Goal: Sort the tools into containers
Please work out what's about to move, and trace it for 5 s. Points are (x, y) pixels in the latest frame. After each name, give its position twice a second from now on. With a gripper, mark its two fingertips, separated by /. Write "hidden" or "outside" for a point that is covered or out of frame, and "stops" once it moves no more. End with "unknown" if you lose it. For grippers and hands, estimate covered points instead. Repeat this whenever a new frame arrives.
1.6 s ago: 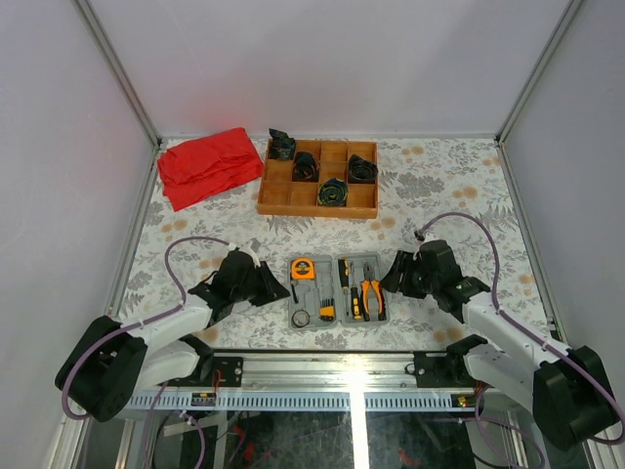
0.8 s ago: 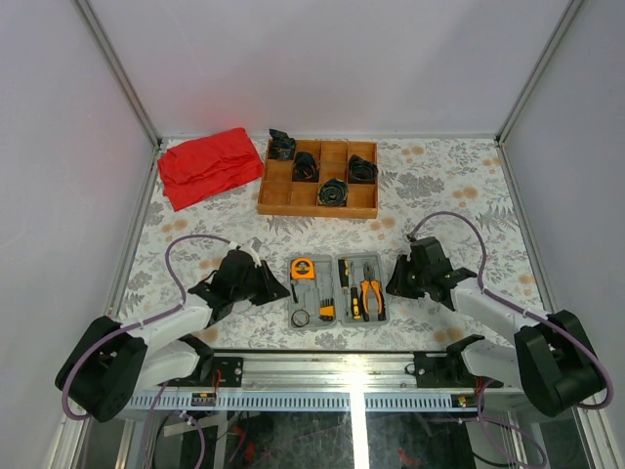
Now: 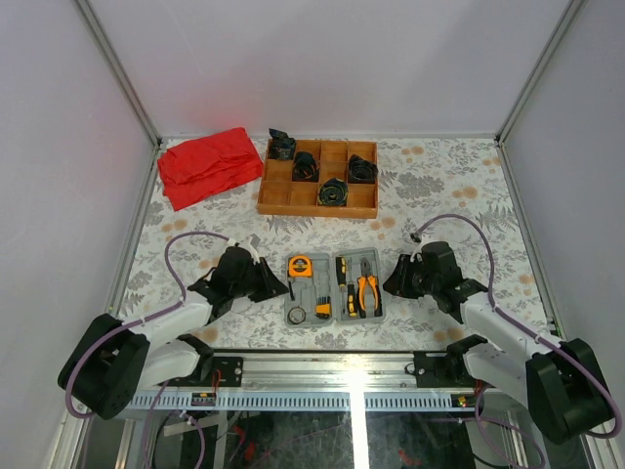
grey plastic tool case: (335, 287) (335, 282) (335, 278) (335, 278) (334, 279) (332, 279) (329, 279) (332, 287) (330, 293) (328, 298) (328, 298)
robot's left gripper: (288, 289)/(289, 289) (291, 281)/(292, 281) (301, 270)/(302, 269) (312, 270)/(313, 270) (315, 269)/(316, 269) (318, 269)/(319, 269) (319, 269)/(320, 269) (315, 276)/(317, 276) (304, 299)/(305, 298) (301, 301)/(304, 300) (295, 296)/(306, 290)
robot's right gripper: (381, 286)/(386, 287) (382, 287)/(387, 288) (372, 273)/(376, 273) (363, 275)/(366, 275) (359, 274)/(362, 274) (352, 273)/(355, 274) (337, 274)/(340, 274) (327, 278)/(329, 278) (327, 286)/(331, 286) (342, 282)/(361, 280) (346, 291)/(367, 290)

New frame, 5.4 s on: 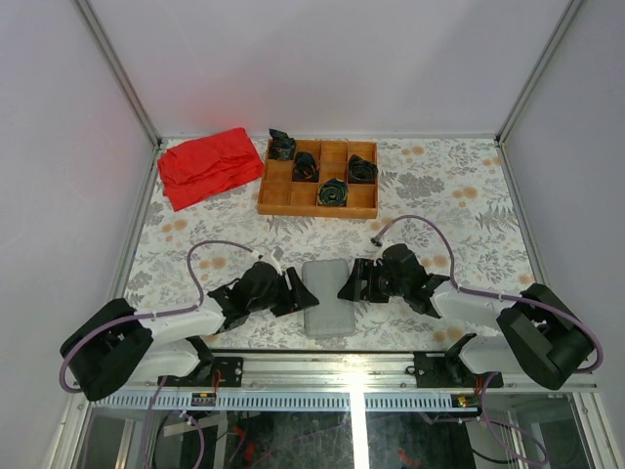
grey plastic tool case: (328, 298) (337, 290) (341, 276) (341, 273) (341, 276) (340, 279) stops
robot's left gripper: (304, 305)/(318, 300) (314, 296)/(326, 293) (319, 281)/(332, 277) (317, 280)/(334, 276) (312, 278)/(331, 274) (310, 277)/(329, 274) (312, 276)/(328, 274) (313, 277)/(327, 275) (313, 277)/(326, 276) (284, 258)/(312, 257) (227, 238)/(263, 231)
robot's right gripper: (338, 294)/(357, 295) (340, 285)/(356, 286) (340, 259)/(356, 260) (346, 266)/(361, 268) (348, 279)/(365, 280) (345, 282)/(363, 282) (344, 282)/(361, 283) (343, 282)/(360, 283) (343, 282)/(360, 283) (356, 247)/(380, 245) (407, 242)/(441, 242)

